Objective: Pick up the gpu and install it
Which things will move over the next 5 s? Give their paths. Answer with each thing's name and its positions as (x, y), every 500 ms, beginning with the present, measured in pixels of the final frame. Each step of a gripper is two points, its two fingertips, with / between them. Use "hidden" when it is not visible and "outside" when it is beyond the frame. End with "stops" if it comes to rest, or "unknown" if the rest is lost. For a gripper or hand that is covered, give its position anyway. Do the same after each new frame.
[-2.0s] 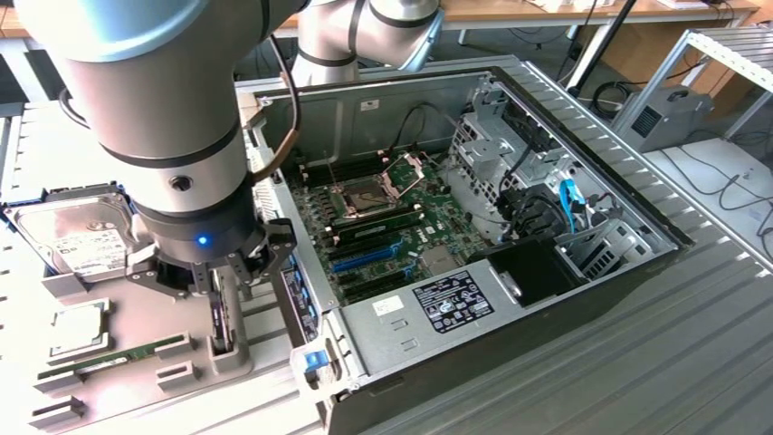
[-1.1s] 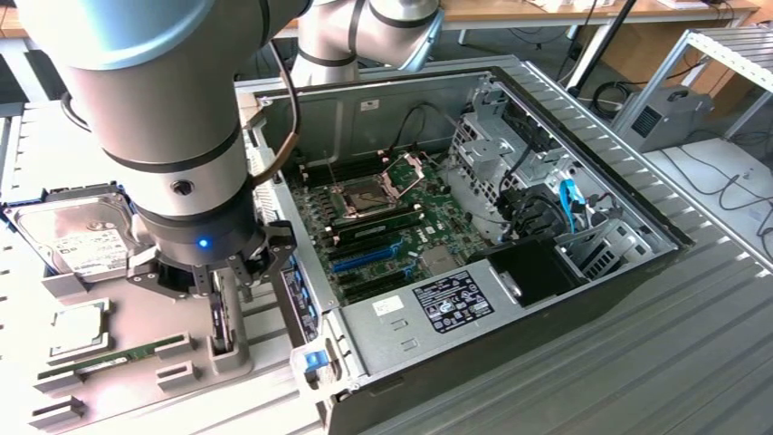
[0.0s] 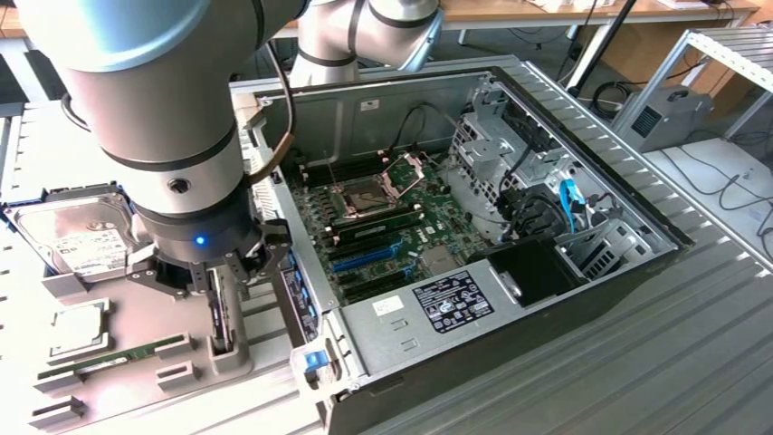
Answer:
gripper: (245, 294)/(219, 301) (241, 290)/(215, 297) (238, 285)/(212, 292) (234, 280)/(209, 286) (231, 275)/(206, 281) (228, 272)/(203, 277) (228, 273)/(203, 278) (228, 276)/(204, 281) stops

